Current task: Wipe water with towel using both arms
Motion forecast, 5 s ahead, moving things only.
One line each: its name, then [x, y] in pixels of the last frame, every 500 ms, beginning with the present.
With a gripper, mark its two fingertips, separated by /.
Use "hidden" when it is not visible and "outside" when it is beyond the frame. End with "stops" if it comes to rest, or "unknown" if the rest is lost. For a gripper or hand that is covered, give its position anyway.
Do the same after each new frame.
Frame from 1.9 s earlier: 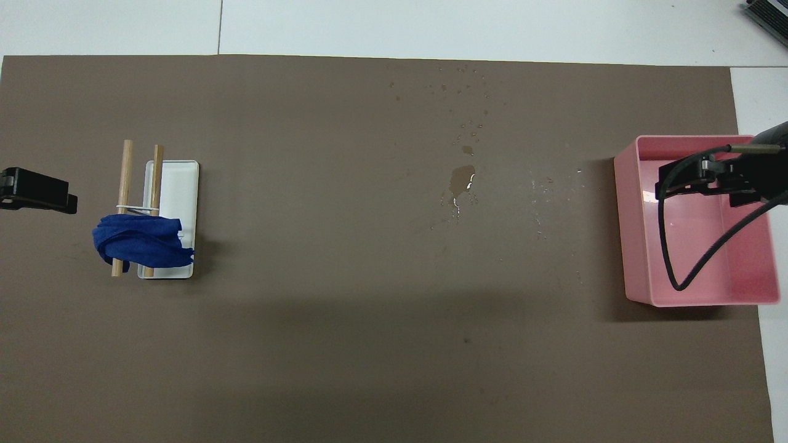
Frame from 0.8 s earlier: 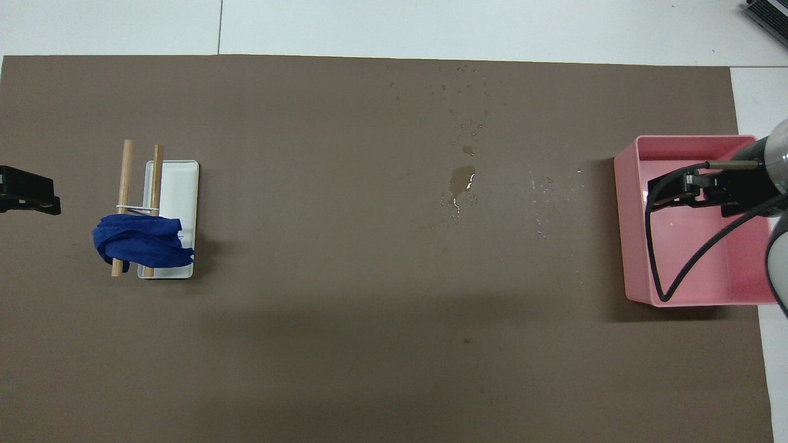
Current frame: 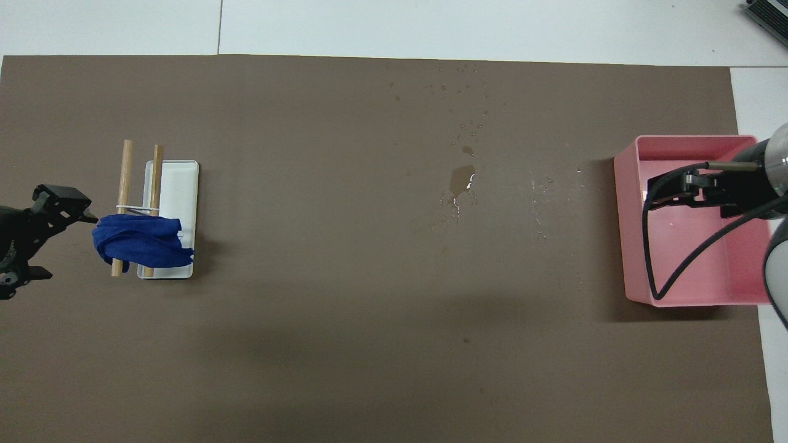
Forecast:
blue towel: [143, 241] [143, 241] [143, 241] [143, 241] [143, 241] [144, 241] [148, 243] [147, 233] [176, 223] [258, 230] [348, 228]
robot's left gripper: [86, 217]/[42, 269] [96, 217]/[79, 273] [108, 210]/[98, 265] [131, 218]/[121, 268] [128, 210]/[124, 260] [133, 216]/[127, 265] [135, 229]/[133, 244] [125, 215]/[123, 225] [144, 206]/[142, 216] [233, 212]/[232, 223] [326, 212]/[326, 224]
robot's right gripper: [722, 210]/[651, 203] [718, 213]/[649, 206] [717, 217]/[648, 210] [717, 219]/[648, 211] [717, 219]/[648, 212] [717, 220]/[647, 212] [715, 220]/[646, 212] [713, 219]/[644, 212] [705, 211]/[637, 201] [636, 221]/[578, 192] [564, 223]/[522, 175]

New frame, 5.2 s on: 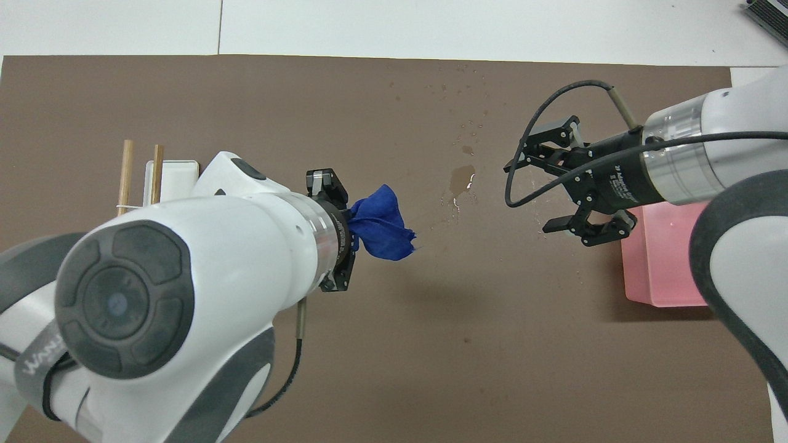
blue towel: [378, 224] [450, 225] [473, 187] [476, 176] [473, 177] [469, 176] [465, 176] [440, 192] [419, 195] [437, 156] [471, 102]
robot's left gripper: [351, 214]/[353, 225] [415, 217]/[418, 230] [444, 173]/[448, 187] [455, 156]/[460, 169] [453, 156]/[458, 169] [450, 154]/[455, 167] [446, 160]/[451, 174] [409, 155]/[426, 212] [348, 171]/[357, 241] [253, 177]/[240, 243] [158, 202]/[110, 252]
robot's right gripper: [544, 225]/[508, 170] [486, 218]/[463, 159] [456, 228]/[434, 169] [444, 230]/[423, 169] [424, 219]/[411, 175] [411, 194]/[409, 188] [411, 195]/[410, 190] [410, 197]/[408, 191] [421, 181]/[420, 175] [441, 137]/[439, 131] [482, 70]/[479, 66]

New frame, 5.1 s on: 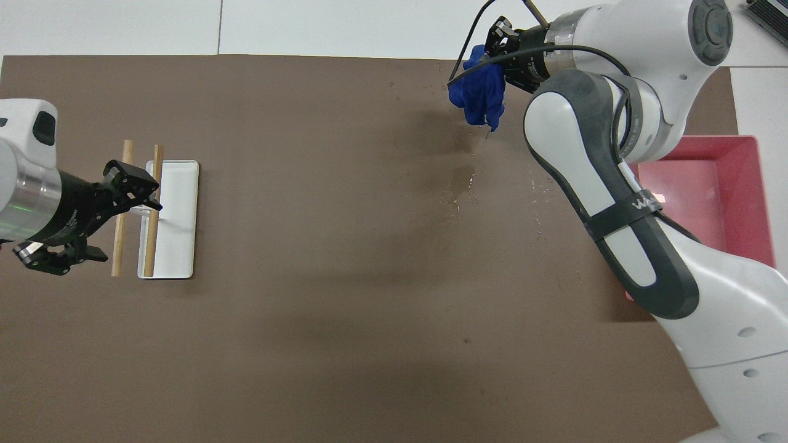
blue towel: [478, 90] [474, 96] [472, 103] [470, 112] [466, 131] [452, 156] [446, 194] [454, 226] [466, 258] [498, 249] [595, 214]
robot's left gripper: [150, 205]/[98, 251] [131, 217]/[65, 244] [119, 222]/[50, 241] [95, 210]/[25, 222] [117, 202]/[49, 212] [112, 204]/[44, 214] [104, 205]/[36, 214] [107, 206]/[39, 214] [109, 206]/[40, 214] [110, 206]/[41, 214] [118, 205]/[51, 214]
robot's right gripper: [485, 64]/[482, 60] [477, 65]/[474, 63] [475, 94]/[472, 93] [475, 107]/[472, 105] [468, 126]/[464, 124] [454, 151]/[451, 149] [447, 189]/[444, 187] [456, 221]/[452, 219] [468, 257]/[464, 255] [508, 226]/[505, 223] [622, 197]/[617, 195]

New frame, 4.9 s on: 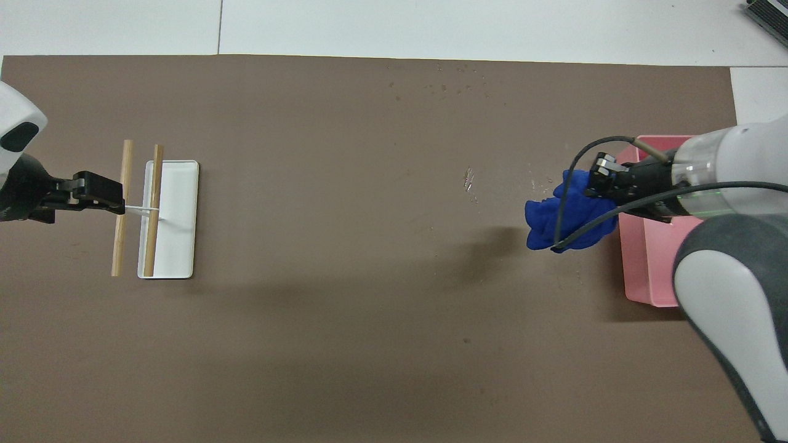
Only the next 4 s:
blue towel: [570, 215] [690, 210] [707, 226] [692, 244] [678, 252] stops
robot's right gripper: [591, 197]/[587, 194] [715, 193]/[710, 193] [725, 216]/[720, 216] [711, 232]/[697, 231] [742, 209]/[685, 204] [704, 196]/[640, 188] [729, 191]/[660, 182] [723, 216]/[654, 207] [724, 223]/[655, 214]

